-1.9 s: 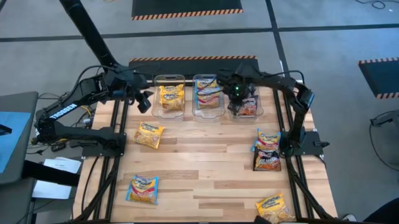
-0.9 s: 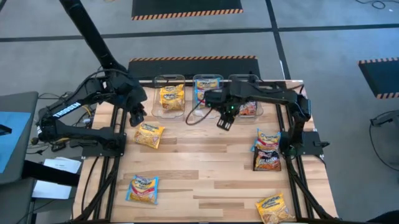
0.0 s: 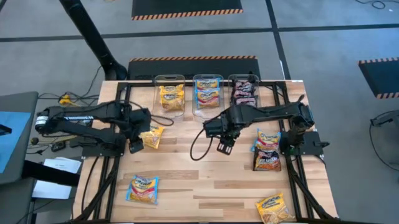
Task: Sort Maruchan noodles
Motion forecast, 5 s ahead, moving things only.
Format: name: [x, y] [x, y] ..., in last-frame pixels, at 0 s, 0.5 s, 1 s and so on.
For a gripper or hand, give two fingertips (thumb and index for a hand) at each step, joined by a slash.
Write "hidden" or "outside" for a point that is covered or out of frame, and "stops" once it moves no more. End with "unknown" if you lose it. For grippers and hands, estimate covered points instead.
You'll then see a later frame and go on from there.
yellow Maruchan noodle packet: [149, 135] [149, 135] [149, 135] [149, 135] [149, 135] [153, 135] [155, 136] [159, 138] [165, 146] [168, 150] [168, 150]
robot's left gripper: [140, 141]/[141, 147] [139, 138]/[142, 143] [142, 137]/[145, 142] [148, 138]/[150, 144] [149, 135]/[152, 140] [150, 136]/[154, 141] [152, 139]/[153, 140] [158, 141]/[158, 141] [163, 140]/[163, 140] [164, 144]/[164, 144] [168, 145]/[168, 150]
robot's right gripper: [229, 140]/[232, 132] [228, 145]/[232, 137] [224, 145]/[228, 138] [223, 145]/[226, 138] [220, 145]/[224, 137] [220, 145]/[224, 138] [220, 145]/[223, 138] stops

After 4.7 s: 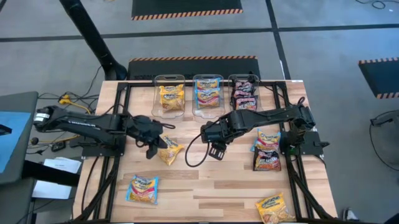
yellow Maruchan noodle packet: [168, 150] [169, 150] [170, 151] [170, 151] [171, 151] [172, 146] [173, 139] [173, 139] [173, 146] stops
robot's left gripper: [167, 146]/[167, 147] [166, 147]/[167, 152] [166, 149]/[167, 154] [166, 148]/[167, 154] [168, 150]/[168, 151] [172, 147]/[172, 147] [171, 138]/[171, 138] [170, 136]/[170, 136] [170, 135]/[170, 136] [173, 132]/[174, 134] [175, 116]/[177, 121]

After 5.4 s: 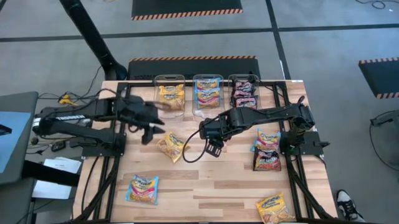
yellow Maruchan noodle packet: [173, 147] [173, 147] [173, 147] [174, 146] [176, 144] [175, 134] [173, 119] [170, 104] [170, 96] stops
robot's left gripper: [165, 124]/[166, 131] [167, 139]/[167, 147] [171, 147]/[171, 154] [174, 143]/[175, 150] [175, 148]/[175, 148] [174, 147]/[174, 147] [173, 135]/[173, 135] [167, 105]/[167, 105] [169, 96]/[169, 96] [171, 100]/[171, 100] [176, 101]/[176, 101]
robot's right gripper: [213, 143]/[217, 135] [213, 143]/[217, 135] [213, 143]/[217, 135] [213, 143]/[217, 135] [212, 143]/[216, 135] [212, 141]/[215, 134] [211, 134]/[216, 127] [212, 123]/[217, 117] [215, 111]/[220, 105] [217, 106]/[222, 101] [218, 107]/[222, 101]

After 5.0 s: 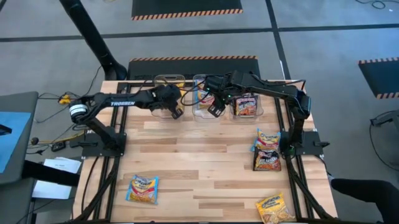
robot's left gripper: [176, 101]/[176, 101] [175, 104]/[178, 107] [173, 105]/[176, 108] [175, 99]/[178, 103] [168, 94]/[170, 98] [158, 95]/[160, 99] [155, 98]/[157, 102] stops
robot's right gripper: [218, 107]/[222, 101] [218, 107]/[222, 101] [219, 107]/[223, 101] [229, 113]/[233, 106] [229, 135]/[232, 128] [246, 164]/[249, 156] [256, 172]/[259, 164] [257, 152]/[261, 144] [264, 152]/[267, 144] [268, 159]/[270, 151] [264, 159]/[266, 152]

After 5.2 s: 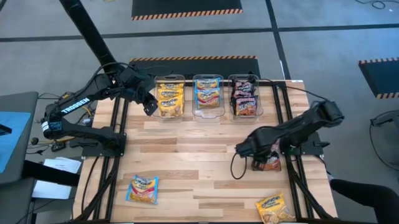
black noodle packet: [267, 159] [267, 160] [263, 154] [255, 126] [249, 106] stops
human hand: outside outside outside outside outside outside [391, 194]/[387, 197] [391, 202]/[383, 201] [392, 214]/[377, 206] [391, 208]/[376, 212] [393, 216]/[377, 219]
robot's left gripper: [155, 98]/[157, 101] [155, 98]/[157, 101] [155, 98]/[157, 101] [155, 98]/[157, 101] [153, 96]/[156, 99] [154, 96]/[156, 100] [152, 97]/[155, 101] [152, 98]/[154, 102] [152, 100]/[154, 104] [151, 122]/[152, 126] [144, 142]/[144, 146]
robot's right gripper: [264, 159]/[266, 151] [265, 157]/[266, 155] [264, 154]/[264, 154] [257, 122]/[257, 122] [250, 96]/[250, 96] [248, 101]/[248, 101] [244, 110]/[245, 109] [245, 113]/[246, 108] [238, 106]/[241, 99] [238, 107]/[241, 101] [240, 112]/[243, 106]

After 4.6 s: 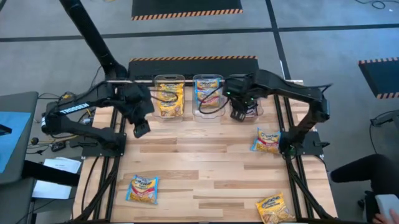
blue Maruchan noodle packet: [142, 189] [142, 189] [142, 189] [142, 189] [142, 189] [142, 190] [142, 191] [143, 193] [150, 194] [164, 187] [175, 169]
human hand: [391, 211]/[377, 215] [393, 217]/[377, 220] [388, 219]/[372, 219] [384, 217]/[370, 222] outside outside outside outside outside outside outside
robot's left gripper: [149, 127]/[150, 130] [143, 144]/[143, 149] [142, 150]/[142, 157] [147, 163]/[146, 170] [139, 171]/[138, 178] [143, 174]/[142, 180] [142, 178]/[141, 184] [143, 182]/[143, 186] [148, 186]/[148, 186] [162, 181]/[162, 181] [173, 165]/[173, 165]
robot's right gripper: [239, 108]/[242, 102] [240, 114]/[243, 108] [239, 130]/[242, 124] [241, 145]/[244, 139] [236, 153]/[239, 147] [235, 153]/[239, 147] [235, 153]/[238, 146] [234, 151]/[238, 145] [234, 150]/[237, 144] [232, 144]/[236, 138] [231, 137]/[233, 130]

